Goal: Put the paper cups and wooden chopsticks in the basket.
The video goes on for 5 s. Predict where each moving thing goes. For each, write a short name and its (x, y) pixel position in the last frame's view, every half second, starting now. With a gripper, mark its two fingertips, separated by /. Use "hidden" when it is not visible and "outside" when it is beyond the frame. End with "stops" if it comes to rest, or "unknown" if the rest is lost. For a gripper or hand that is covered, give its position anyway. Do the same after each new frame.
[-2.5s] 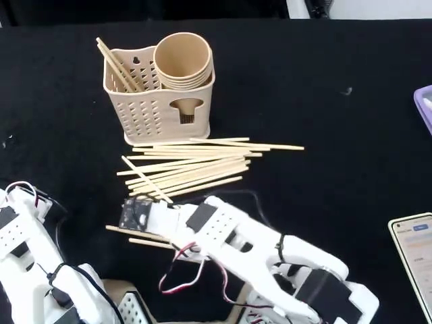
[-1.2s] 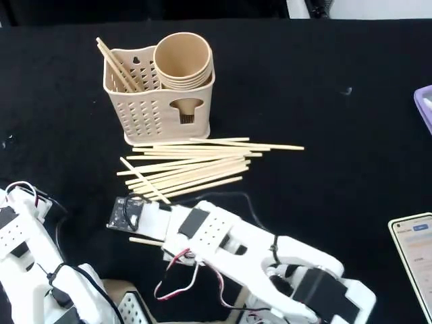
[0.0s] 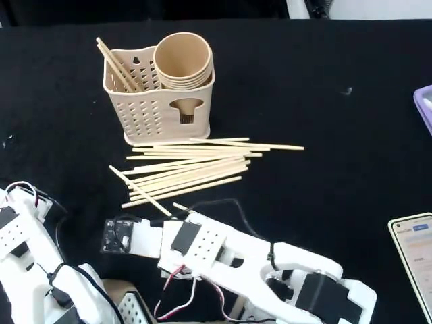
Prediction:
wooden chopstick: (157, 205) (157, 205) (156, 206) (156, 206) (157, 204) (159, 201) (150, 221) (150, 221) (151, 221) (154, 217) (158, 213)
wooden chopstick: hidden hidden hidden (175, 232) (181, 225) (192, 225) (186, 235) (186, 235) (187, 235) (190, 237) (193, 240)
wooden chopstick: hidden hidden hidden hidden (195, 209) (197, 203) (200, 200) stops
wooden chopstick: (232, 228) (232, 228) (232, 228) hidden hidden (230, 227) (223, 223) hidden hidden hidden hidden
right gripper: (177, 257)/(184, 231) (177, 248)/(182, 231) (175, 241)/(178, 233) (179, 236)/(182, 229) (189, 232)/(192, 224) (194, 230)/(200, 215) (188, 238)/(198, 211) (184, 238)/(195, 211) (182, 238)/(194, 211) (186, 238)/(198, 213) (190, 239)/(202, 215)

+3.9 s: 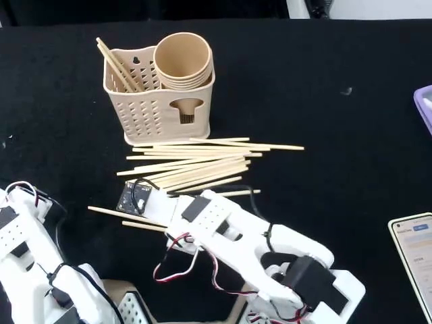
wooden chopstick: (150, 221) (154, 218) (158, 214) (161, 211) (161, 210) (168, 220) (174, 230) (184, 236) (195, 230) (193, 224) (186, 201)
wooden chopstick: (186, 234) (189, 237) (193, 239) (195, 242) stops
right gripper: (181, 238)/(193, 211) (185, 238)/(197, 213) (189, 239)/(201, 214) (189, 238)/(201, 215) (174, 229)/(185, 208) (182, 236)/(192, 215) (189, 242)/(198, 223) (199, 244)/(207, 228) (212, 240)/(218, 229) (216, 233)/(220, 227) (217, 216)/(221, 211)

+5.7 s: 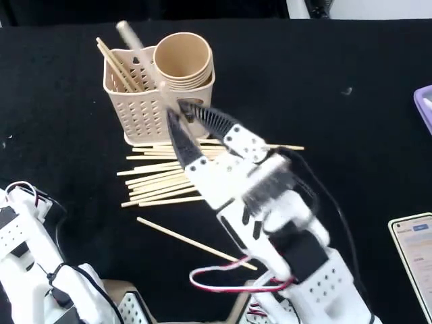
wooden chopstick: (173, 107) (124, 46) (114, 45) (123, 64) (146, 68) (155, 70) stops
wooden chopstick: (206, 157) (150, 88) (126, 70) (118, 69) (130, 88) (135, 95) stops
left gripper: (37, 226)/(49, 226) (37, 226)/(49, 226) (37, 226)/(49, 226) (37, 226)/(49, 226) (37, 226)/(49, 226) (52, 204)/(69, 205) (89, 188)/(108, 198) (137, 204)/(153, 228) (162, 211)/(177, 238) (164, 207)/(178, 231) (164, 199)/(178, 220)
right gripper: (169, 108)/(178, 101) (108, 34)/(119, 26) (103, 35)/(115, 26) (113, 53)/(131, 42) (171, 95)/(188, 75) (227, 140)/(240, 127) (267, 171)/(275, 169) (283, 174)/(290, 172) (290, 172)/(297, 170) stops

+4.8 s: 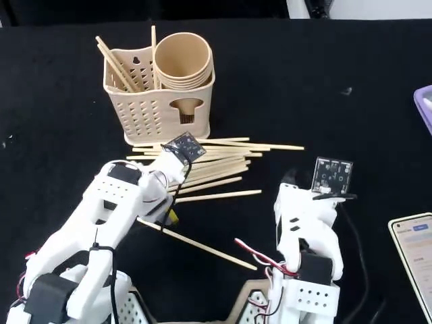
wooden chopstick: (196, 244) (196, 244) (194, 249) (193, 252) (193, 253) (192, 253) (189, 246) (191, 250) (192, 254) (192, 255) (192, 257)
wooden chopstick: (182, 192) (182, 192) (181, 197) (180, 199) (180, 199) (181, 198) (183, 194) (181, 198) (179, 202) (179, 205) (178, 207)
left gripper: (164, 200)/(177, 221) (164, 198)/(180, 219) (159, 209)/(173, 231) (158, 211)/(172, 233) (159, 208)/(173, 229) (161, 205)/(174, 224) (164, 199)/(174, 213) (165, 203)/(173, 215) (162, 208)/(170, 217) (165, 210)/(171, 217) (167, 212)/(171, 217)

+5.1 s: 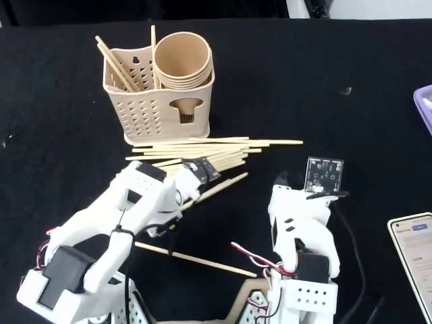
wooden chopstick: (195, 201) (197, 181) (178, 124) (130, 60) (117, 41) (109, 39) (101, 42) (99, 40) (104, 37) (112, 39) (117, 55)
wooden chopstick: (178, 207) (182, 190) (165, 137) (129, 80) (122, 55) (115, 52) (107, 53) (105, 51) (109, 48) (116, 49) (117, 64)
left gripper: (167, 212)/(171, 217) (159, 201)/(163, 205) (145, 158)/(152, 161) (124, 105)/(136, 106) (120, 61)/(131, 60) (114, 54)/(124, 52) (108, 56)/(116, 53) (104, 53)/(112, 49) (107, 46)/(116, 41) (113, 43)/(123, 40) (116, 48)/(130, 46)

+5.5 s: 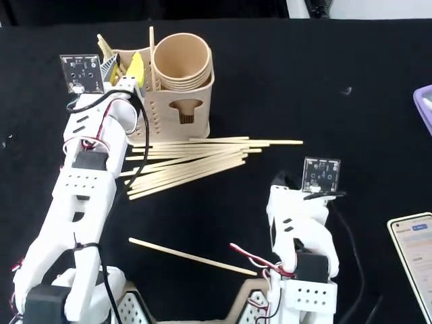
wooden chopstick: (192, 257) (192, 257) (192, 257) (192, 257) (193, 255) (195, 248) (197, 241) (198, 230) (199, 225) (196, 215) (187, 174)
left gripper: (118, 54)/(138, 52) (112, 54)/(133, 51) (109, 86)/(130, 85) (128, 179)/(144, 195) (141, 221)/(148, 245) (153, 226)/(158, 244) (164, 232)/(168, 242) (168, 224)/(171, 232) (172, 220)/(176, 228) (172, 213)/(176, 223) (159, 178)/(163, 186)

